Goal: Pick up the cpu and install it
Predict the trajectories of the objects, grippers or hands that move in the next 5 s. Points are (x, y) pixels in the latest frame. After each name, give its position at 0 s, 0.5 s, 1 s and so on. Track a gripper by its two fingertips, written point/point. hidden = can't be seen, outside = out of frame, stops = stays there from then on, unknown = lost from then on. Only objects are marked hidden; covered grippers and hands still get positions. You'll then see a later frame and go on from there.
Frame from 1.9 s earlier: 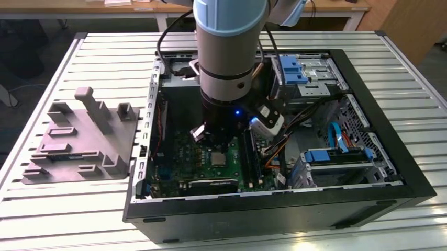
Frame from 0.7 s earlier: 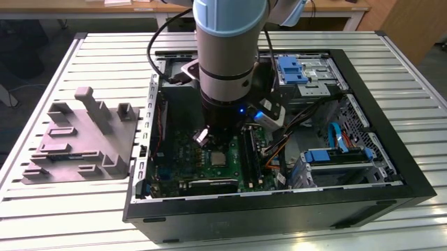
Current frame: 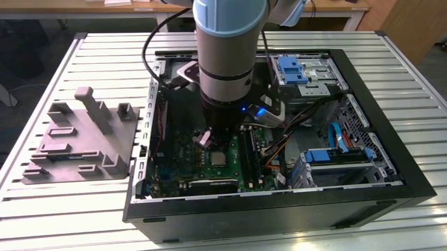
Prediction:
gripper: (225, 152)/(225, 152) (225, 152)/(225, 152) (225, 152)/(225, 152) (225, 148)/(225, 148) (226, 144)/(225, 144) (227, 144)/(227, 144) (228, 144)/(228, 144) (228, 141)/(228, 141) stops

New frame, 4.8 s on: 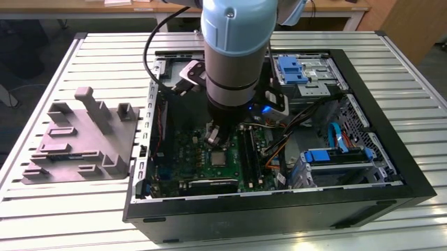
gripper: (228, 140)/(228, 140) (232, 140)/(232, 140) (235, 139)/(235, 139) (237, 139)/(237, 139) (237, 137)/(237, 138) (238, 136)/(237, 136) (238, 134)/(238, 134) (238, 133)/(238, 133) stops

